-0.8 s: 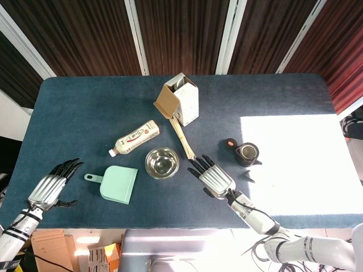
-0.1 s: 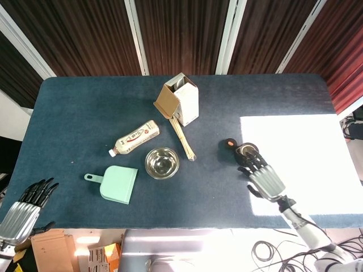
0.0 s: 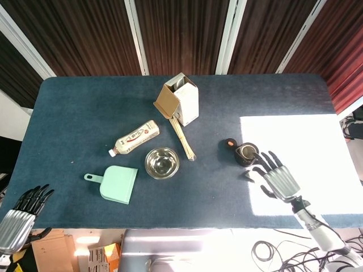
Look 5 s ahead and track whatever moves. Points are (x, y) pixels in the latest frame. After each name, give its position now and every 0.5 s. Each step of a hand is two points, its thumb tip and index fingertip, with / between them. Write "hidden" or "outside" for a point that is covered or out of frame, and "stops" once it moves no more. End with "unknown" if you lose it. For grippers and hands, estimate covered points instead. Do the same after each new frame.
white pyramid tea bag: (253, 175) (253, 175) (253, 175) (253, 175) (253, 175) (253, 175) (253, 175) (253, 175) (253, 175) (243, 171) (241, 165)
left robot hand: (51, 228)/(54, 190) (51, 232)/(53, 195) (51, 235)/(50, 199) (49, 234)/(48, 198) (49, 234)/(48, 198) (48, 234)/(47, 198) (48, 234)/(47, 198) (47, 233)/(46, 197) (49, 232)/(49, 196) (48, 232)/(47, 195) (46, 231)/(45, 194)
right robot hand: (261, 186)/(252, 169) (273, 187)/(268, 173) (281, 188)/(279, 176) (278, 188)/(276, 177) (276, 188)/(274, 177) (274, 188)/(273, 178) (273, 187)/(272, 178) (273, 184)/(272, 178) (268, 174)/(268, 170) (261, 163)/(260, 159) (261, 149)/(260, 145)

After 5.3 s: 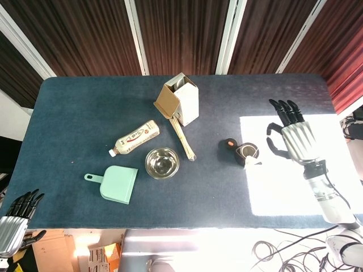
white pyramid tea bag: (250, 162) (251, 155) (250, 153) stops
right robot hand: (268, 138)/(268, 134) (272, 132)/(273, 129) (274, 134)/(275, 131) (274, 140)/(275, 136) (286, 143)/(283, 138) (286, 149)/(285, 131) (267, 153)/(257, 142) (261, 155)/(252, 147) (257, 160)/(248, 151) (259, 159)/(250, 150) (264, 159)/(253, 148)

